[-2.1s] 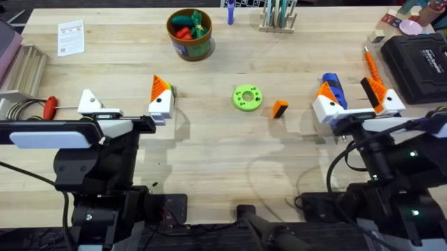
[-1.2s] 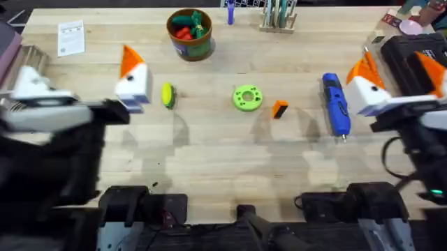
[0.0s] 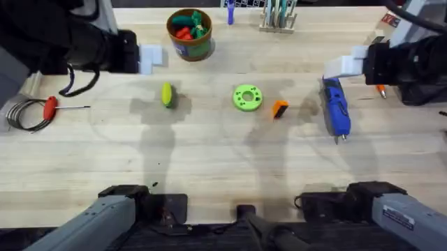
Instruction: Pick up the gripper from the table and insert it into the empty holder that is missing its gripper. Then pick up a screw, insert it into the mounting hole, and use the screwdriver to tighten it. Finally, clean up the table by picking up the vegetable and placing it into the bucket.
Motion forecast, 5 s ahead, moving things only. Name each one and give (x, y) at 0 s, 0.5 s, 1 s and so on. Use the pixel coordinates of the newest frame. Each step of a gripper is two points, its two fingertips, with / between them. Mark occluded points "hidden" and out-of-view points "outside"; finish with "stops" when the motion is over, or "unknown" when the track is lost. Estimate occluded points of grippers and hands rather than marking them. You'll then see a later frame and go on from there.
left gripper: (94, 63)/(150, 61) (133, 89)/(174, 91) (144, 98)/(175, 98) (148, 89)/(165, 95) (141, 71)/(158, 78) (119, 56)/(148, 60) (93, 55)/(160, 56) (93, 62)/(163, 64) (94, 67)/(163, 69) (87, 54)/(166, 53) (102, 59)/(169, 48)

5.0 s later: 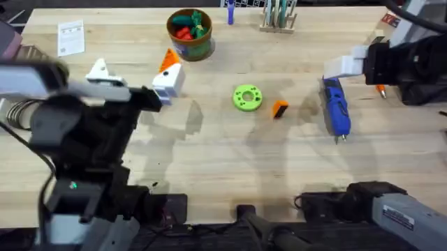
left gripper: (102, 59)/(169, 48) (121, 69)/(184, 71) (140, 79)/(200, 93) (158, 89)/(214, 114) (171, 93)/(223, 130) (177, 96)/(226, 139) (180, 98)/(227, 142) stops

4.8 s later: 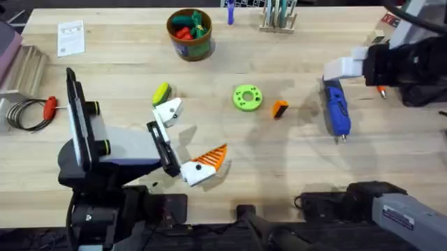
orange gripper fingertip: (279, 109) (279, 109) (279, 109) (279, 109) (279, 109) (279, 109) (278, 109) (279, 109) (280, 107) (284, 81) (260, 41)
right gripper: (329, 76)/(393, 76) (316, 81)/(373, 80) (281, 82)/(325, 80) (262, 97)/(301, 97) (263, 102)/(300, 106) (266, 106)/(301, 111) (268, 107)/(300, 112) (275, 108)/(290, 112) (281, 106)/(287, 110) (286, 82)/(291, 87) (267, 47)/(270, 55)

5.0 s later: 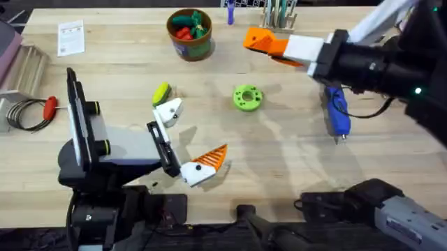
orange gripper fingertip: (260, 41) (240, 75) (234, 98) (224, 109) (213, 111) (202, 113) (195, 115) (193, 115) (191, 113) (186, 113) (180, 113)
right gripper: (267, 47)/(270, 55) (253, 82)/(253, 89) (248, 100)/(248, 108) (239, 107)/(240, 115) (228, 108)/(229, 116) (216, 109)/(219, 117) (210, 109)/(213, 117) (208, 109)/(211, 117) (205, 108)/(209, 116) (199, 107)/(203, 116) (193, 107)/(198, 116)

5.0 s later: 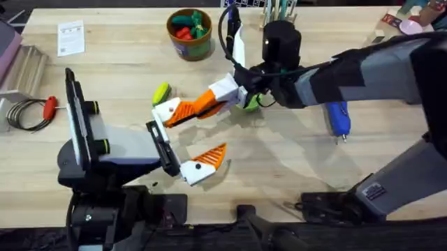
left gripper: (180, 98)/(226, 142) (179, 97)/(226, 141) (178, 97)/(225, 140) (178, 96)/(225, 140) (176, 96)/(224, 138) (176, 96)/(224, 137) (177, 96)/(224, 138) (177, 96)/(224, 139) (205, 107)/(226, 142) stops
right gripper: (193, 107)/(198, 116) (192, 105)/(196, 114) (190, 102)/(195, 112) (189, 102)/(194, 112) (187, 102)/(192, 112) (187, 102)/(192, 112) (188, 102)/(193, 112) (187, 102)/(193, 112) (180, 96)/(198, 110) (234, 89)/(256, 101) (261, 91)/(297, 77)

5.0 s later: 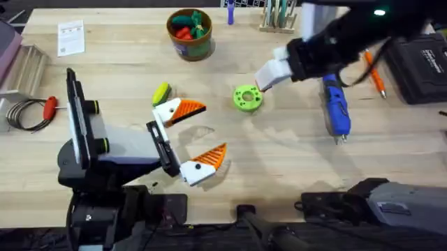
right gripper: (261, 91)/(297, 77) (255, 96)/(279, 83) (252, 100)/(269, 89) (253, 102)/(264, 94) (253, 102)/(263, 95) (255, 101)/(259, 97) (256, 102)/(259, 99) (260, 74)/(263, 72) (232, 68)/(235, 66) (196, 70)/(199, 67) (179, 92)/(182, 90)

